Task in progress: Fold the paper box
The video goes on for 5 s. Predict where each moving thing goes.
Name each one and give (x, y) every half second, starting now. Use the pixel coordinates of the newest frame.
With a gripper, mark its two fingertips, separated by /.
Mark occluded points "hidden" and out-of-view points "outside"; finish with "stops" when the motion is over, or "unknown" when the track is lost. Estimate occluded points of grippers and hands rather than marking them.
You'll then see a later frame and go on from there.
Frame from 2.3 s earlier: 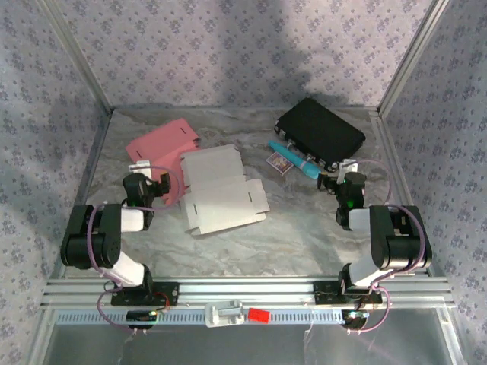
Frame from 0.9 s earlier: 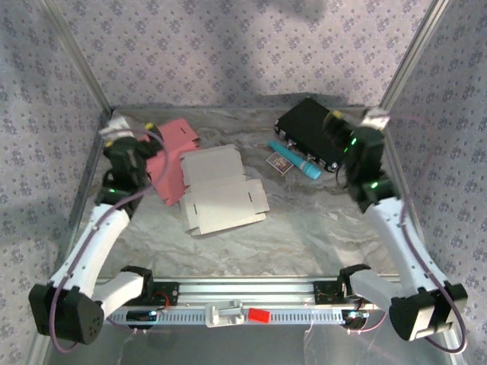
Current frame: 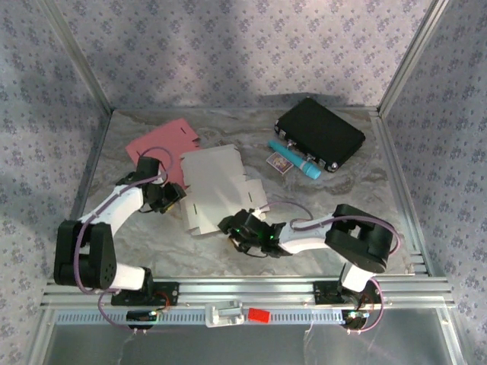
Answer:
white cardboard box blank: (221, 190) (220, 187) (219, 181) (232, 151) (241, 140) (247, 146) (250, 155) (247, 167) (245, 184) (247, 195) (245, 194)
robot's left gripper: (174, 205)/(183, 197) (178, 200)/(186, 194) (179, 200)/(187, 195) (171, 167)/(185, 162) (180, 163)/(199, 171) (207, 146)/(227, 159) (224, 144)/(224, 145) (212, 155)/(212, 155) (211, 170)/(212, 170) (212, 174)/(212, 174) (212, 174)/(212, 175)
robot's right gripper: (222, 226)/(230, 237) (214, 218)/(218, 228) (221, 217)/(221, 217) (218, 165)/(219, 165) (236, 106)/(236, 106) (248, 120)/(248, 120) (249, 125)/(249, 125) (258, 117)/(264, 138) (253, 138)/(258, 155) (244, 147)/(247, 155) (244, 149)/(245, 151)

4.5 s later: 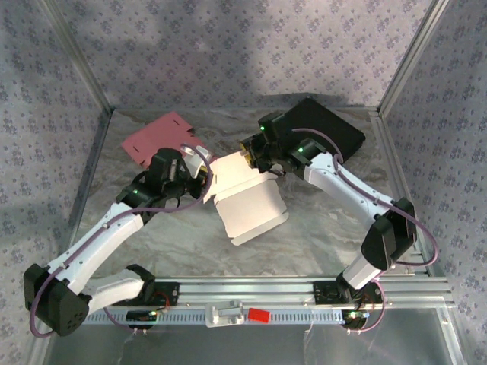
white cardboard box blank: (247, 195) (245, 194) (247, 198) (249, 201) (251, 203) (253, 206) (255, 204) (256, 203) (257, 200) stops
robot's left gripper: (212, 174)/(212, 174) (212, 174)/(212, 175) (205, 177)/(215, 183) (191, 194)/(204, 198) (171, 197)/(180, 195) (183, 202)/(190, 201) (199, 200)/(206, 201) (209, 200)/(217, 203) (213, 199)/(223, 203) (216, 199)/(226, 204) (216, 198)/(224, 200)
robot's right gripper: (244, 147)/(247, 156) (244, 149)/(245, 151) (247, 157)/(248, 157) (246, 162)/(246, 163) (239, 170)/(239, 170) (238, 170)/(238, 170) (238, 169)/(238, 169) (238, 168)/(238, 168) (241, 170)/(241, 170) stops

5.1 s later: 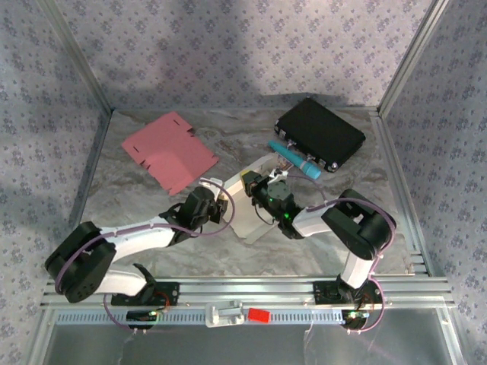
white cardboard box blank: (254, 198) (254, 198) (253, 198) (250, 200) (247, 200) (243, 201) (239, 202) (235, 203) (234, 203) (235, 203) (239, 200)
robot's left gripper: (217, 198)/(224, 201) (215, 197)/(222, 199) (214, 197)/(220, 199) (215, 194)/(216, 194) (213, 193)/(213, 193) (210, 189)/(211, 189) (200, 186)/(201, 186) (199, 194)/(199, 194) (199, 194)/(199, 194) (200, 194)/(200, 194) (203, 191)/(203, 191)
robot's right gripper: (242, 173)/(242, 173) (240, 172)/(240, 172) (238, 172)/(238, 172) (239, 171)/(239, 172) (238, 172)/(238, 172) (249, 162)/(252, 177) (276, 134)/(286, 150) (253, 145)/(266, 156) (248, 158)/(261, 167) (245, 162)/(255, 171) (260, 163)/(271, 173)

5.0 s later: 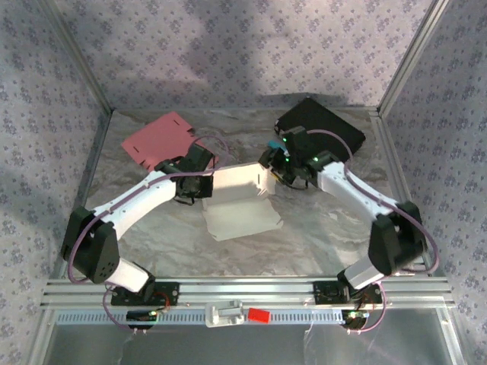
white cardboard box blank: (239, 200) (240, 199) (242, 199) (244, 195) (247, 165) (250, 163) (249, 164) (248, 165) (246, 167) (245, 168) (243, 170)
robot's left gripper: (203, 191)/(203, 191) (204, 192)/(205, 192) (205, 193)/(205, 193) (207, 187)/(207, 187) (213, 158)/(214, 158) (224, 157)/(224, 157) (224, 159)/(225, 159) stops
robot's right gripper: (261, 163)/(271, 173) (268, 191)/(279, 197) (264, 192)/(271, 195) (258, 182)/(263, 185) (315, 116)/(321, 119) (296, 136)/(301, 137) (289, 141)/(294, 141) (281, 142)/(287, 141) (275, 145)/(284, 143) (274, 146)/(283, 143) (272, 149)/(282, 145)

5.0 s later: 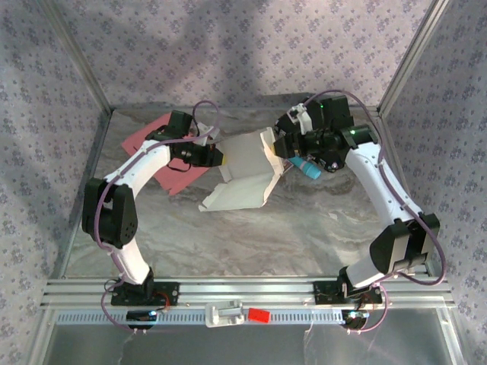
white cardboard box blank: (243, 170) (250, 170) (253, 170) (254, 168) (256, 166) (257, 163) (253, 169) stops
robot's right gripper: (272, 149)/(282, 145) (282, 150)/(293, 148) (276, 153)/(286, 150) (281, 150)/(286, 149) (287, 145)/(291, 144) (285, 141)/(289, 140) (283, 153)/(289, 151) (283, 159)/(289, 157) (288, 156)/(291, 155) (284, 157)/(289, 155) (284, 150)/(291, 147)

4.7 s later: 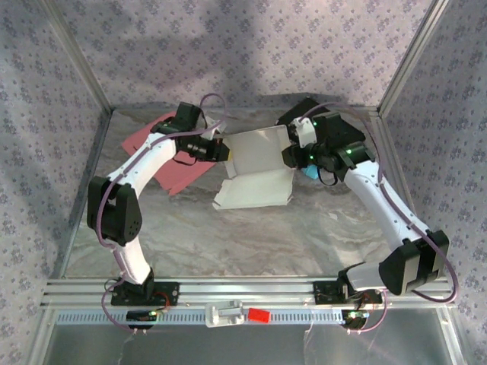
robot's left gripper: (230, 158)/(230, 158) (229, 162)/(230, 162) (231, 164)/(231, 164) (231, 164)/(231, 164) (231, 165)/(231, 165) stops
robot's right gripper: (284, 155)/(291, 153) (282, 148)/(289, 146) (283, 144)/(291, 142) (286, 151)/(296, 149) (291, 152)/(300, 151) (289, 155)/(298, 154) (282, 160)/(288, 158) (287, 158)/(288, 158) (288, 158)/(289, 158) (287, 158)/(291, 157) (290, 153)/(290, 153)

